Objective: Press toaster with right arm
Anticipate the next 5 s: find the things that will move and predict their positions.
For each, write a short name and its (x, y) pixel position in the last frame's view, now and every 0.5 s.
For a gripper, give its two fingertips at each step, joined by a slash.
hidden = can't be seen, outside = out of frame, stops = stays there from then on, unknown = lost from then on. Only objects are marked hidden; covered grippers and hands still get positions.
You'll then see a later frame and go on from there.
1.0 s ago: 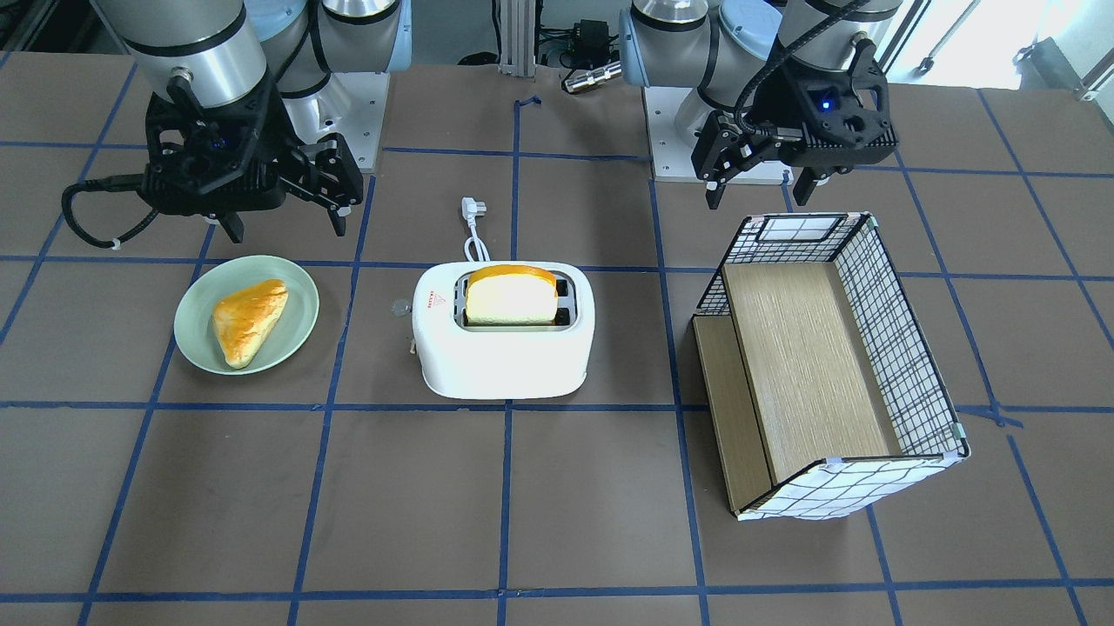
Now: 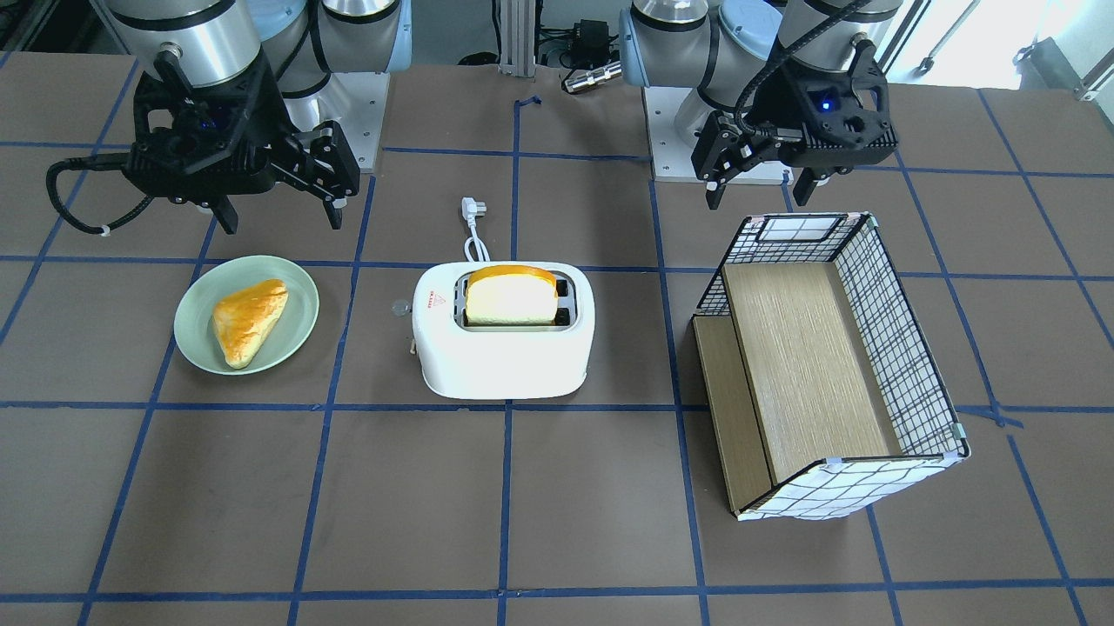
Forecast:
left gripper: (231, 233)/(338, 228) (266, 242)/(340, 238) (301, 250)/(342, 249) (335, 259)/(345, 259) (353, 276)/(361, 274) (371, 293)/(377, 290) (388, 304)/(393, 301) (399, 311)/(403, 307) (401, 318)/(404, 313) (403, 322)/(406, 317) (386, 310)/(390, 305)

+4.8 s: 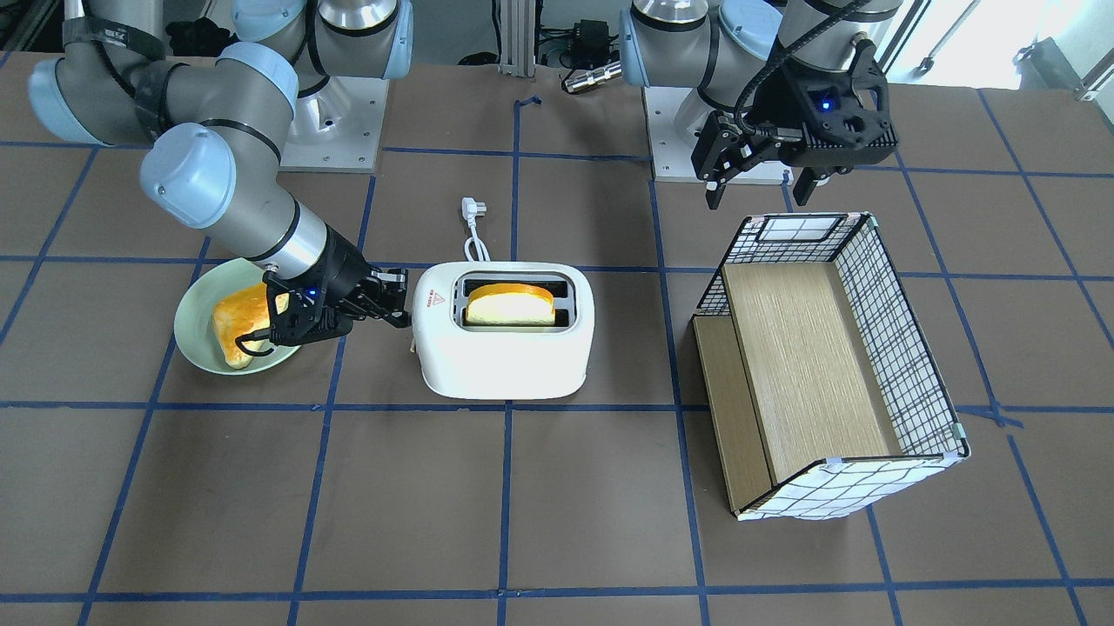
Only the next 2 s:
left gripper: (404, 325)/(407, 320) (358, 286)/(364, 282) (312, 247)/(320, 244) (271, 215)/(280, 214) (243, 208)/(252, 208)

